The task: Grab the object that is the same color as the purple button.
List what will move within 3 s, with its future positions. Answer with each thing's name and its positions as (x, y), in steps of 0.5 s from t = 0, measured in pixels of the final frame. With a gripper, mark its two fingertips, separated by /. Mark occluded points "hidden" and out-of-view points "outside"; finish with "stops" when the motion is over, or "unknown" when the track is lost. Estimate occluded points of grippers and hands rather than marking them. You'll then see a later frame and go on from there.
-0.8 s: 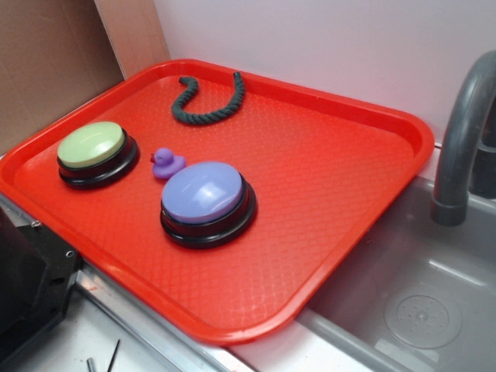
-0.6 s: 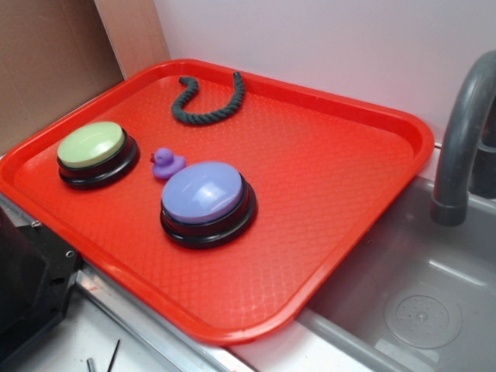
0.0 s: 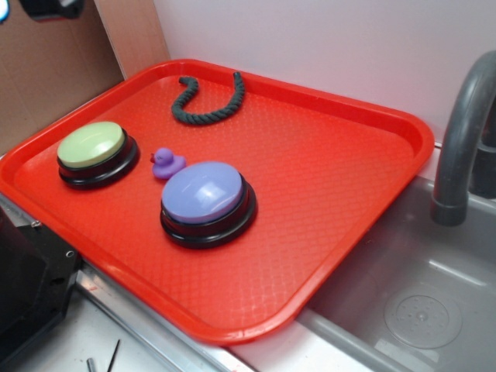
purple rubber duck: (168, 164) (169, 164) (173, 163) (177, 162) (179, 162) (176, 163) (176, 99)
robot's right gripper: (3, 22)/(66, 16) (49, 74)/(118, 48) (113, 136)/(169, 107) (141, 171)/(192, 148) (161, 177)/(197, 159) (163, 176)/(195, 159) (164, 109)/(202, 95)

